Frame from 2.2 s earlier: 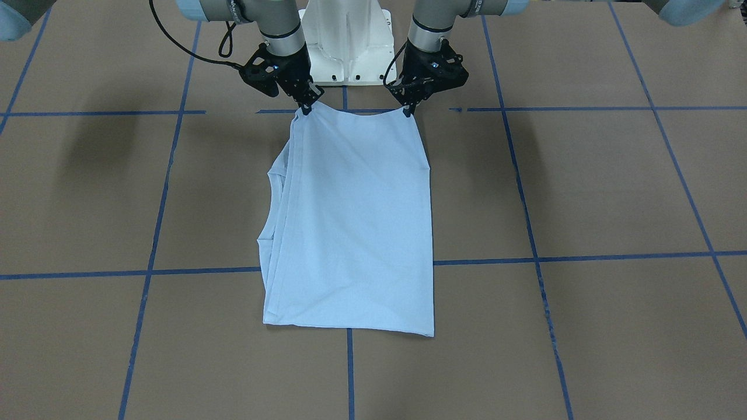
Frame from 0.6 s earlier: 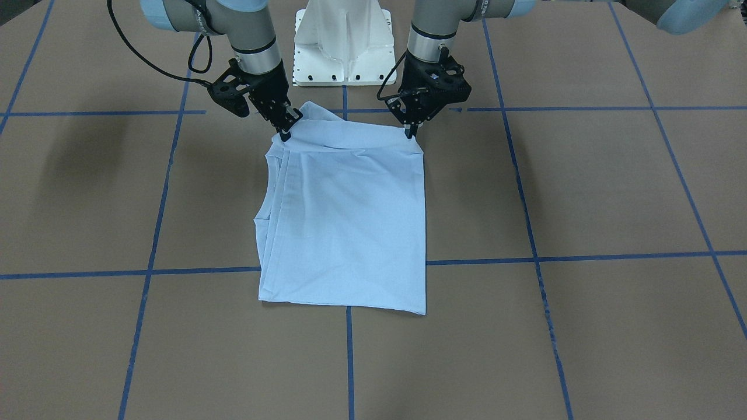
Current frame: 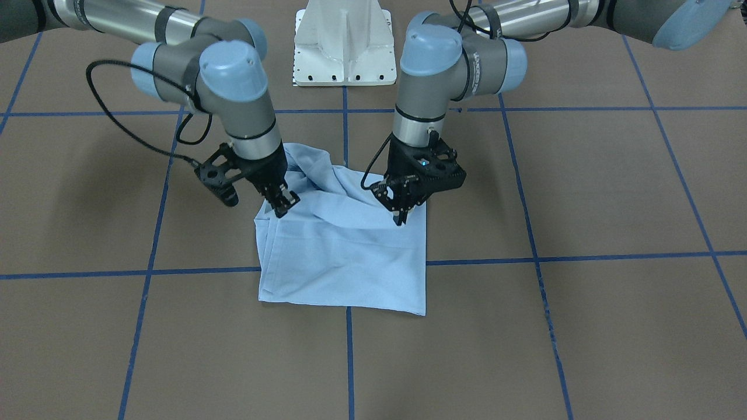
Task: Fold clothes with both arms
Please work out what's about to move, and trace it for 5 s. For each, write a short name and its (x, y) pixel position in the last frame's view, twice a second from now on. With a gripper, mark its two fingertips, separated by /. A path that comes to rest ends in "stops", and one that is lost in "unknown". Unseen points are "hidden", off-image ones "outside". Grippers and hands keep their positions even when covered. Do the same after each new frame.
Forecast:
light blue shirt: (341, 238) (345, 267) (348, 275) stops
robot's left gripper: (400, 223)/(399, 223) (430, 326)/(429, 326) (462, 335)/(421, 343) (499, 327)/(452, 331) (528, 307)/(483, 309) (535, 303)/(491, 305) stops
robot's right gripper: (282, 212)/(281, 211) (265, 295)/(255, 286) (275, 309)/(244, 282) (307, 287)/(269, 268) (327, 257)/(284, 248) (320, 222)/(289, 224) (326, 225)/(297, 232) (324, 235)/(302, 240) (323, 236)/(305, 240) (325, 235)/(308, 239) (318, 239)/(313, 240)

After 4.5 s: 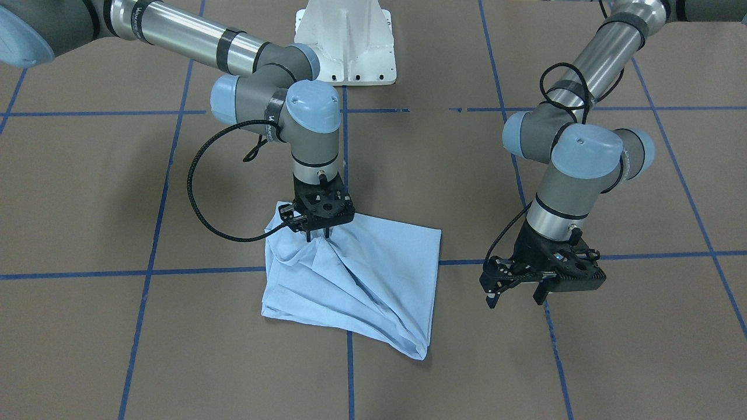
light blue shirt: (351, 278) (351, 278) (350, 278) (339, 282) stops
robot's left gripper: (535, 302)/(491, 305) (534, 302)/(490, 304) (532, 302)/(488, 304) (529, 302)/(485, 304) (526, 303)/(481, 304) (593, 313)/(543, 309) outside/(705, 295) outside outside outside outside
robot's right gripper: (325, 236)/(308, 239) (317, 239)/(313, 240) (284, 269)/(283, 270) (244, 308)/(242, 308) (250, 316)/(224, 321) (161, 331)/(100, 344) outside outside outside outside outside

